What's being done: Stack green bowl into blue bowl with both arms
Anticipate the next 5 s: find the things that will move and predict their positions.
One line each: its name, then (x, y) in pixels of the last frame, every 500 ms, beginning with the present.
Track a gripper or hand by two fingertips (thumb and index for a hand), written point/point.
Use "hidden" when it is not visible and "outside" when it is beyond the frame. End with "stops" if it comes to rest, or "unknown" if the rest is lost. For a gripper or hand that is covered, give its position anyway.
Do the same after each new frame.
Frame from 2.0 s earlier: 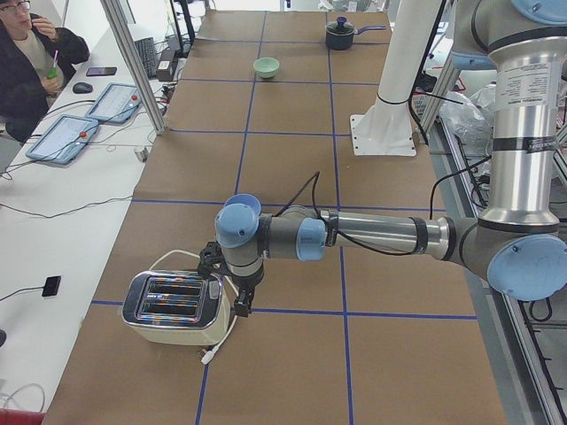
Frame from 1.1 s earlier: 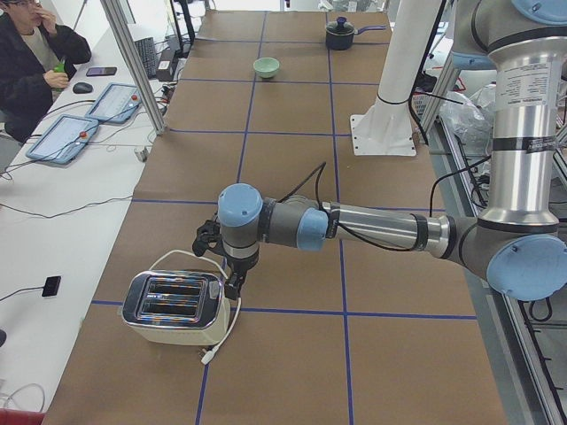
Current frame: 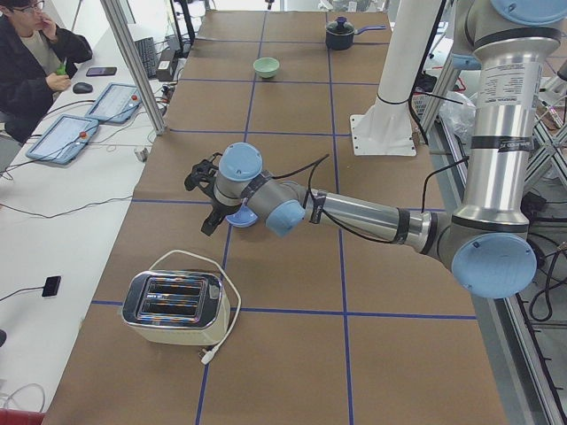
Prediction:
blue bowl: (242, 211) (242, 211) (242, 211) (242, 211) (242, 211) (242, 211) (242, 211) (242, 211) (242, 203) (241, 191) (252, 171)
hand on the right: (41, 22)/(36, 13) (41, 23)/(37, 15) (41, 24)/(37, 16) (59, 37)/(61, 32) (92, 58)/(103, 58) (103, 64)/(117, 66) stops
robot's left gripper: (210, 231)/(229, 208) (232, 229)/(240, 207) (235, 228)/(241, 210) (239, 223)/(240, 220) (238, 218)/(239, 216) (235, 221)/(239, 212) (230, 228)/(234, 219) (231, 229)/(234, 220) (235, 225)/(236, 223) (235, 209)/(236, 208) (240, 167)/(241, 166)
robot's right gripper: (266, 5)/outside (265, 14)/(263, 7) stops

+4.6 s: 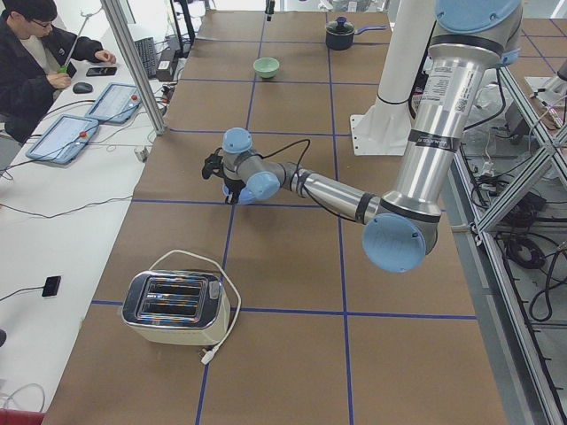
blue bowl: (241, 189) (255, 165) (270, 142) (280, 126) stops
robot's left gripper: (235, 201)/(235, 200) (245, 158)/(245, 157) (268, 137)/(268, 137) (280, 136)/(280, 135) (282, 135)/(282, 134) (275, 132)/(277, 122) (252, 142)/(260, 127) (219, 186)/(232, 167) (212, 260)/(223, 232) (214, 285)/(227, 254) (215, 286)/(228, 256)
robot's right gripper: (266, 17)/(264, 9) (266, 17)/(264, 9) (266, 17)/(264, 9) (266, 17)/(264, 9) (266, 17)/(264, 10) (266, 18)/(264, 10) (268, 22)/(266, 14) (273, 30)/(271, 23) (270, 44)/(267, 36) (268, 57)/(266, 50) (266, 61)/(264, 56)

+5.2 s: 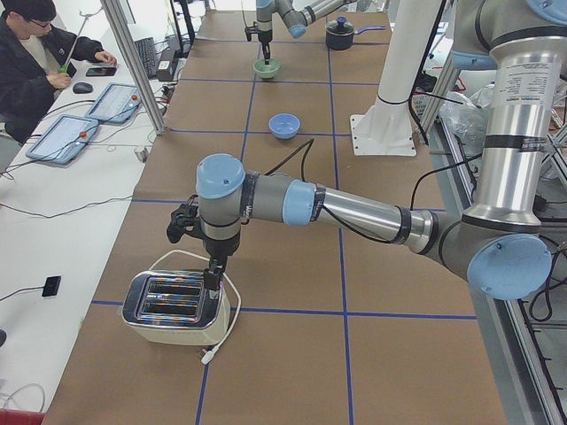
green bowl: (266, 67) (262, 68) (258, 69) (259, 75) (271, 96) (280, 111) (282, 115) (283, 120) stops
hand on the left: (65, 73)/(71, 78) (61, 75)/(68, 80) (58, 76)/(65, 81) stops
hand on the right: (104, 62)/(116, 65) (79, 51)/(84, 50) (55, 40)/(51, 36) (37, 32)/(28, 26) (37, 32)/(28, 26) (37, 32)/(29, 26) (38, 32)/(30, 26) (39, 32)/(31, 26) (39, 33)/(31, 26) (39, 34)/(32, 27) (43, 37)/(38, 30)
robot's left gripper: (216, 287)/(228, 256) (217, 288)/(229, 258) (223, 295)/(234, 264) (237, 304)/(241, 271) stops
robot's right gripper: (265, 61)/(264, 57) (262, 56)/(262, 56) (253, 52)/(253, 52) (257, 65)/(257, 64) (271, 89)/(272, 88) (283, 103)/(284, 102) (284, 107)/(284, 107) (285, 110)/(286, 109) (286, 112)/(286, 111) (285, 113)/(286, 111) (273, 109)/(276, 101)

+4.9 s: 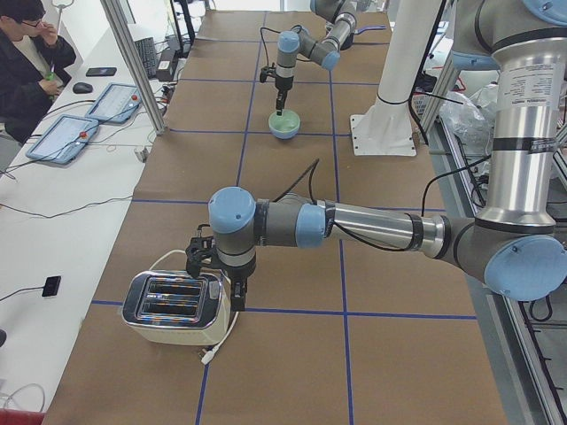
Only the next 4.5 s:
hand on the left: (55, 80)/(62, 85) (53, 75)/(61, 81) (52, 71)/(61, 77) (50, 67)/(60, 74) stops
hand on the right: (39, 35)/(32, 27) (58, 43)/(57, 38) (77, 52)/(82, 48) (90, 59)/(100, 56) (90, 60)/(101, 58) (90, 60)/(101, 58) (90, 61)/(101, 60) stops
robot's right gripper: (278, 112)/(280, 106) (253, 80)/(256, 69) (247, 36)/(246, 26) (271, 9)/outside (290, 2)/outside stops

